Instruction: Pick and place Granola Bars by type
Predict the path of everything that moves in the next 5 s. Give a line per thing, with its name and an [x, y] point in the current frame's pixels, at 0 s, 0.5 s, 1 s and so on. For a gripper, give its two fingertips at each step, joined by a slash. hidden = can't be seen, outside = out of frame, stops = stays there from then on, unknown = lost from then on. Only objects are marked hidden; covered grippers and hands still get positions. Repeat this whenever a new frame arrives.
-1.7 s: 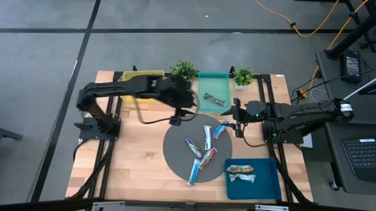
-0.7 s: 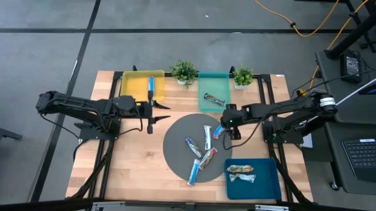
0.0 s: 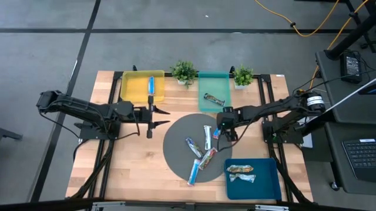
blue granola bar with picture side: [220, 130] [219, 130] [217, 128] [205, 124] [196, 122] [190, 117] [186, 117] [185, 117] [185, 116] [176, 105] [162, 87]
robot's left gripper: [171, 114]/[171, 121] [172, 115]/[172, 122] [172, 115]/[172, 122] [174, 114]/[175, 120] [178, 114]/[179, 122] [180, 112]/[181, 124] [185, 113]/[186, 125] [190, 112]/[191, 122] [190, 116]/[190, 117] [188, 109]/[188, 111] [170, 85]/[171, 86]
robot's right gripper: [225, 132]/[224, 121] [224, 129]/[224, 124] [222, 126]/[222, 124] [208, 121]/[208, 119] [196, 117]/[196, 116] [190, 113]/[189, 111] [184, 113]/[183, 111] [183, 113]/[183, 111] [183, 113]/[183, 111] [188, 108]/[185, 99] [200, 98]/[198, 87]

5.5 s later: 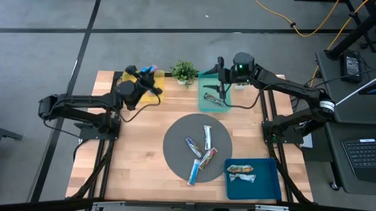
blue granola bar with picture side: [148, 70] [143, 75] [137, 80] [135, 84] [135, 86] stops
robot's left gripper: [154, 67]/[155, 67] [148, 61]/[149, 62] [144, 72]/[145, 72] [144, 78]/[145, 79] [144, 79]/[145, 80] [143, 76]/[147, 80] [157, 82]/[162, 87] [165, 87]/[170, 94] [167, 93]/[171, 100] [168, 96]/[172, 103] [169, 95]/[173, 102]
robot's right gripper: [204, 86]/[203, 75] [205, 77]/[206, 66] [204, 65]/[208, 54] [206, 60]/[210, 50] [206, 63]/[210, 52] [205, 86]/[205, 75] [212, 122]/[207, 113] [212, 131]/[206, 122] [215, 133]/[207, 124] [213, 136]/[205, 129] [211, 134]/[207, 132]

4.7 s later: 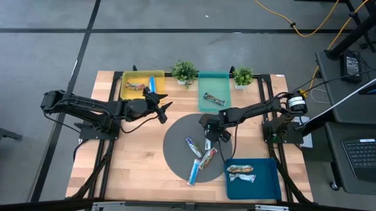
white granola bar: [207, 138] [207, 137] [200, 130] [200, 129] [216, 132] [219, 132] [216, 130] [210, 124] [209, 117] [215, 128] [223, 151]
robot's right gripper: [212, 136]/[205, 130] [210, 134]/[209, 133] [199, 124]/[199, 123] [196, 124]/[196, 124] [212, 128]/[212, 128] [213, 128]/[212, 128] [209, 126]/[209, 126] [206, 121]/[206, 121] [210, 110]/[210, 110] [219, 123]/[219, 123] [228, 146]/[228, 146]

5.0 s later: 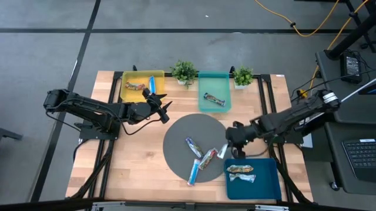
white granola bar: [223, 151] [233, 170] [239, 180] [240, 182] stops
blue granola bar with picture side: [207, 158] [207, 158] [207, 158] [207, 158] [207, 158] [207, 158] [207, 158] [206, 158] [205, 157] [202, 150] [200, 129]
robot's left gripper: [168, 95]/[172, 101] [169, 94]/[173, 101] [170, 93]/[174, 100] [171, 93]/[175, 100] [171, 93]/[175, 100] [171, 93]/[175, 100] [171, 94]/[175, 101] [171, 94]/[175, 101] [171, 94]/[176, 101] [172, 95]/[176, 101] [177, 102]/[179, 110]
robot's right gripper: [228, 146]/[228, 146] [237, 163]/[237, 162] [245, 174]/[245, 174] [246, 177]/[246, 175] [241, 173]/[242, 166] [222, 156]/[221, 149] [217, 155]/[212, 144] [214, 160]/[210, 151] [210, 154]/[209, 151] [209, 145]/[209, 144] [209, 125]/[209, 124]

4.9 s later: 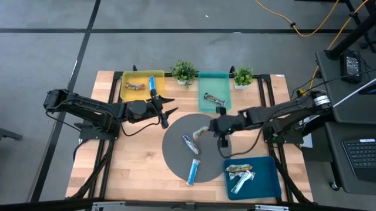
blue granola bar with picture side: [201, 132] [196, 115] [191, 112] [186, 114] [186, 114] [186, 113] [182, 109] [162, 91] [152, 80] [151, 77] [152, 76]
robot's left gripper: [175, 100]/[178, 107] [180, 111]/[180, 120] [180, 111]/[181, 120] [187, 112]/[188, 121] [188, 110]/[189, 115] [188, 112]/[189, 113] [188, 111]/[188, 111] [164, 86]/[164, 87] [155, 79]/[156, 80] [152, 63]/[152, 64] [155, 66]/[156, 67]
robot's right gripper: [209, 130]/[209, 128] [202, 114]/[202, 112] [195, 112]/[195, 110] [190, 113]/[190, 111] [189, 113]/[189, 111] [191, 115]/[190, 112] [200, 110]/[199, 100] [203, 116]/[202, 106] stops

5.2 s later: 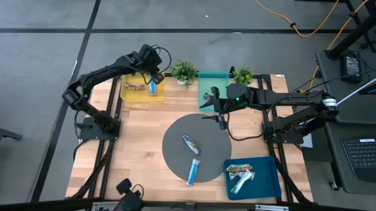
robot's left gripper: [158, 70]/[159, 70] [160, 76]/[160, 76] [159, 78]/[161, 80] [154, 76]/[158, 80] [148, 69]/[152, 74] [159, 80]/[161, 87] [168, 112]/[168, 120] [175, 129]/[175, 138] [180, 143]/[180, 151] [174, 137]/[176, 145] [174, 136]/[176, 144]
robot's right gripper: [202, 118]/[200, 108] [203, 118]/[201, 109] [203, 119]/[201, 109] [203, 119]/[201, 109] [204, 121]/[202, 112] [207, 133]/[203, 124] [209, 146]/[204, 137] [200, 147]/[197, 135] [195, 148]/[197, 138] [198, 151]/[200, 142] [196, 151]/[198, 143]

